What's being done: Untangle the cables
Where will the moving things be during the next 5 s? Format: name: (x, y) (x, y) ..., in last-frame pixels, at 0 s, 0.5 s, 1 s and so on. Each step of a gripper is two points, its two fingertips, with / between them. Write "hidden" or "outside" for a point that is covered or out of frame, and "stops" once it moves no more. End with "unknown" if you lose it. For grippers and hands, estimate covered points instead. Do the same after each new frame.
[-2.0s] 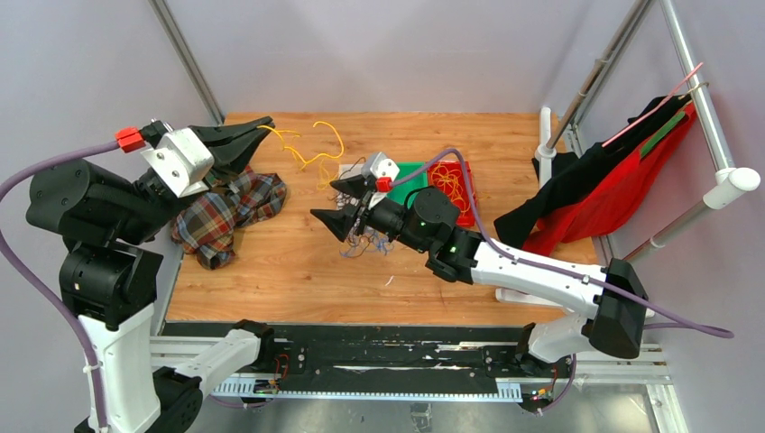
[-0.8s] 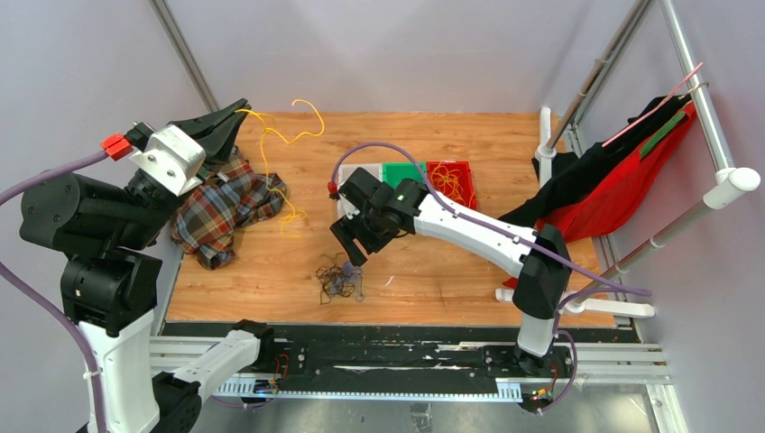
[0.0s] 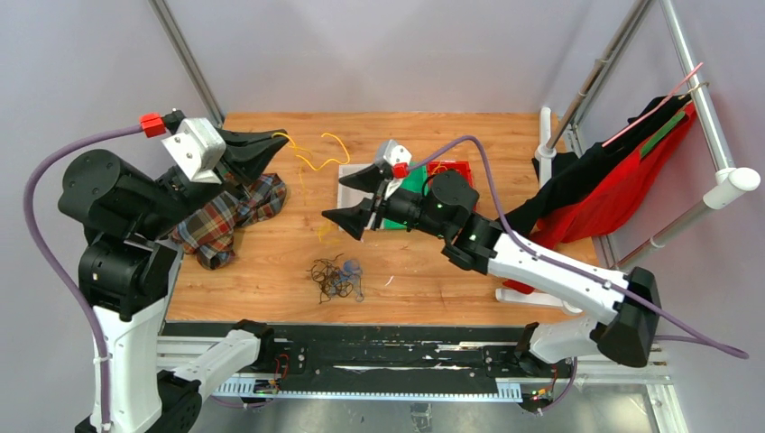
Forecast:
yellow cable: (314, 171) (329, 185) (400, 186) (450, 191) stops
robot's left gripper: (289, 132)/(289, 132) (300, 147)/(300, 147) (304, 185)/(322, 217) (302, 214)/(316, 245) (305, 222)/(316, 253) (305, 222)/(316, 252) (305, 222)/(316, 252) (306, 223)/(316, 252) (315, 233)/(322, 255) (322, 248)/(324, 261) (322, 251)/(323, 274)
robot's right gripper: (322, 213)/(336, 183) (302, 196)/(303, 194) (423, 153)/(424, 152) (468, 145)/(469, 145) (477, 146)/(478, 147) (486, 152)/(487, 152) (460, 168)/(461, 168) (446, 181)/(455, 180) (443, 163)/(465, 163) (399, 228)/(418, 222) (388, 234)/(405, 228)

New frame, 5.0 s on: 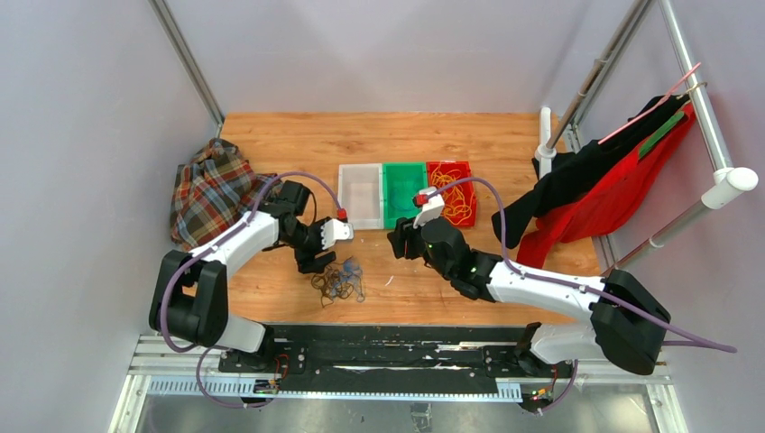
blue and black cable tangle: (344, 280) (344, 280) (343, 271) (339, 264) (339, 270) (349, 262) (374, 263) (387, 267) (396, 270) stops
thin dark brown cable: (329, 283) (329, 283) (329, 268) (325, 257) (322, 260) (328, 245) (329, 218) (279, 147) (200, 47) (246, 78) (287, 129)
thin dark brown cable: (331, 285) (331, 285) (333, 273) (330, 262) (329, 265) (342, 258) (359, 249) (312, 189) (217, 83) (262, 132) (288, 184)
robot's left gripper: (322, 250)/(324, 272) (328, 257)/(328, 273) (325, 244)/(325, 244) (319, 242)/(319, 242) (321, 244)/(321, 244) (323, 234)/(323, 235) (312, 207)/(312, 207) (271, 135)/(271, 135) (176, 32)/(176, 32) (229, 72)/(229, 72) (271, 122)/(271, 123)
robot's right gripper: (389, 234)/(406, 228) (386, 235)/(399, 230) (376, 238)/(388, 232) (332, 252)/(348, 237) (320, 239)/(338, 225) (344, 240)/(357, 233) (385, 259)/(390, 257) (398, 265)/(403, 264) (410, 268)/(415, 267) (391, 261)/(410, 254) (376, 239)/(397, 223)

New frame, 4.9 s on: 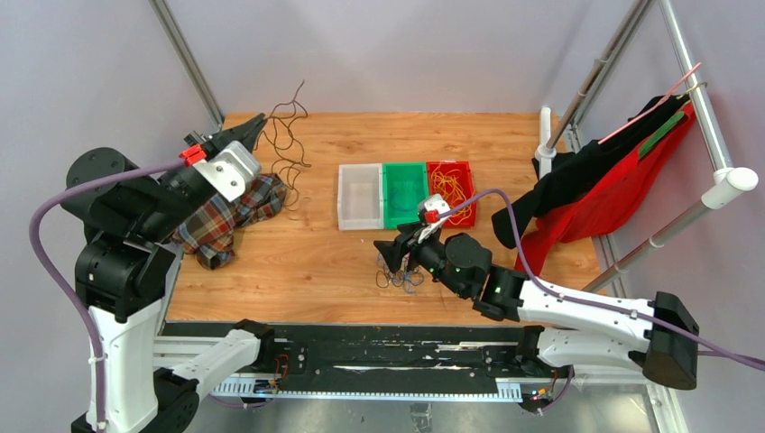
thin dark brown cable: (286, 124) (290, 140) (294, 153) (295, 156) (300, 162) (303, 180) (303, 183) (308, 195) (310, 204) (311, 217) (311, 230)
thin dark brown cable: (288, 176) (286, 204) (289, 227) (308, 224) (314, 219) (310, 241) (319, 236) (334, 228) (336, 238) (339, 248) (353, 254)
robot's left gripper: (267, 115)/(267, 116) (273, 131)/(273, 131) (274, 140)/(275, 140) (274, 146)/(274, 146) (275, 156)/(275, 156) (282, 168)/(283, 168) (282, 171)/(282, 171) (278, 183)/(292, 206) (290, 182)/(308, 219) (293, 189)/(310, 238) (306, 174)/(318, 204)
robot's right gripper: (376, 240)/(397, 226) (338, 228)/(357, 206) (288, 223)/(300, 207) (291, 219)/(297, 213) (326, 221)/(333, 215) (327, 209)/(345, 184) (314, 210)/(325, 190) (334, 182)/(334, 181) (328, 179)/(329, 178) (324, 183)/(325, 182) (314, 195)/(315, 193)

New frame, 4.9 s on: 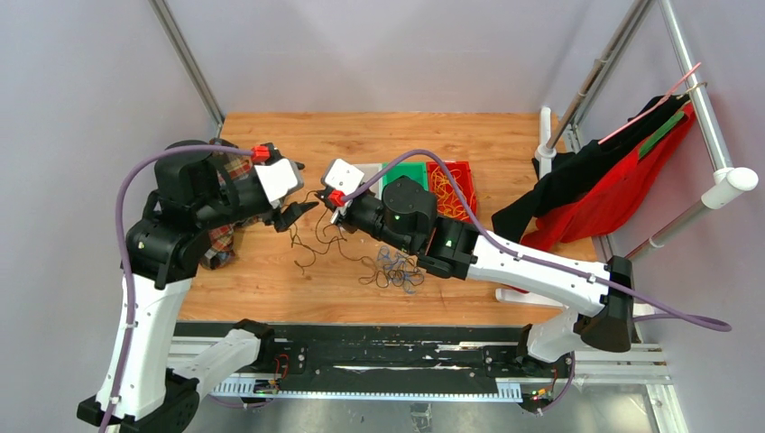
thin dark brown cable: (312, 230) (304, 231) (297, 227) (292, 212) (289, 195) (287, 179) (287, 177) (291, 179) (298, 182) (289, 166) (291, 156)
thin dark brown cable: (354, 254) (346, 256) (335, 256) (318, 249) (304, 243) (289, 236) (279, 258) (293, 256) (301, 258) (322, 259) (334, 259)
robot's left gripper: (304, 168)/(319, 201) (307, 200)/(308, 201) (307, 197)/(307, 197) (298, 178)/(298, 178) (266, 141)/(266, 141) (275, 142)/(275, 142) (287, 149)/(287, 149) (288, 151)/(288, 151) (282, 150)/(282, 150) (269, 120)/(269, 120) (259, 111)/(259, 111)
robot's right gripper: (315, 194)/(316, 193) (313, 195)/(314, 194) (299, 210)/(309, 197) (313, 228)/(318, 222) (332, 246)/(335, 243) (313, 232)/(331, 209) (278, 227)/(292, 194) (249, 234)/(253, 216) (273, 232)/(273, 231) (302, 243)/(305, 239) (312, 255)/(320, 246)

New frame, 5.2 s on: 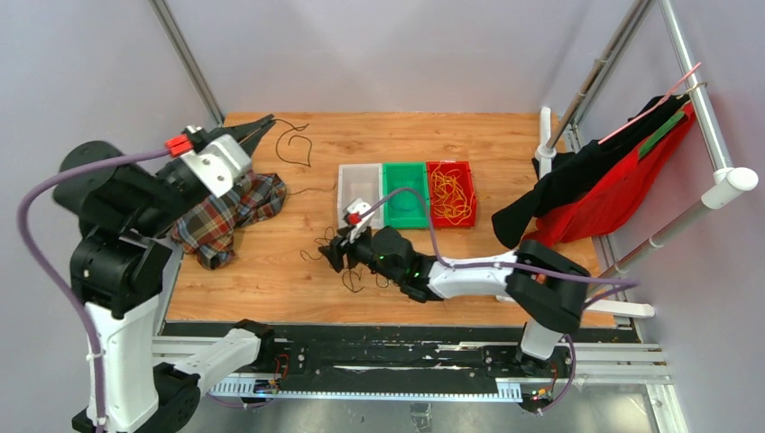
thin dark brown cable: (296, 155) (328, 170) (352, 175) (359, 190) stops
thin dark brown cable: (335, 260) (333, 258) (333, 258) (333, 258) (333, 258) (333, 258) (333, 259) (334, 254) (338, 205) (348, 182) (350, 167)
robot's left gripper: (277, 116)/(277, 116) (330, 130)/(330, 130) (355, 135)/(355, 135) (362, 156)/(362, 156) (357, 159)/(368, 178) (335, 160)/(349, 189) (327, 219)/(339, 241) (332, 234)/(332, 235) (340, 176)/(340, 176) (346, 141)/(346, 141) (350, 120)/(350, 120)
robot's right gripper: (320, 246)/(337, 230) (402, 202)/(426, 198) (425, 193)/(448, 192) (426, 196)/(449, 195) (426, 200)/(448, 198) (422, 201)/(443, 199) (417, 203)/(438, 200) (416, 202)/(435, 198) (414, 192)/(432, 189) stops

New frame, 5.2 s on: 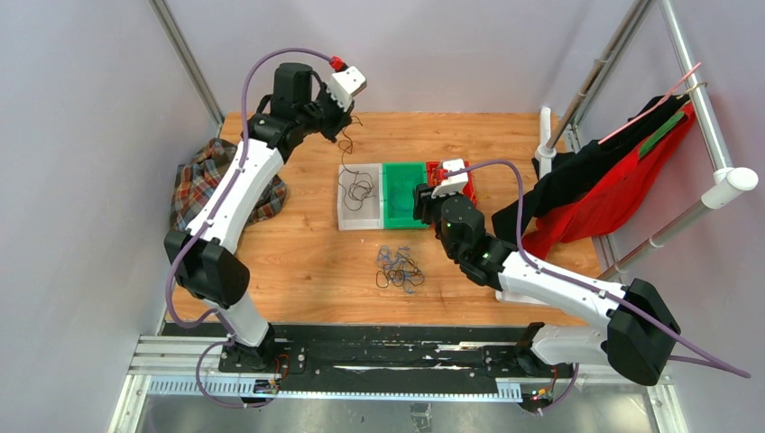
thin dark brown cable: (350, 163) (353, 170) (355, 188) stops
robot's left gripper: (351, 120)/(351, 120) (356, 131)/(356, 131) (365, 167)/(367, 169) (350, 156)/(368, 177) (359, 147)/(375, 166) (375, 152)/(390, 163) (380, 153)/(390, 161) (381, 154)/(389, 159) (382, 154)/(389, 159) (384, 159)/(384, 159) (377, 149)/(377, 149)

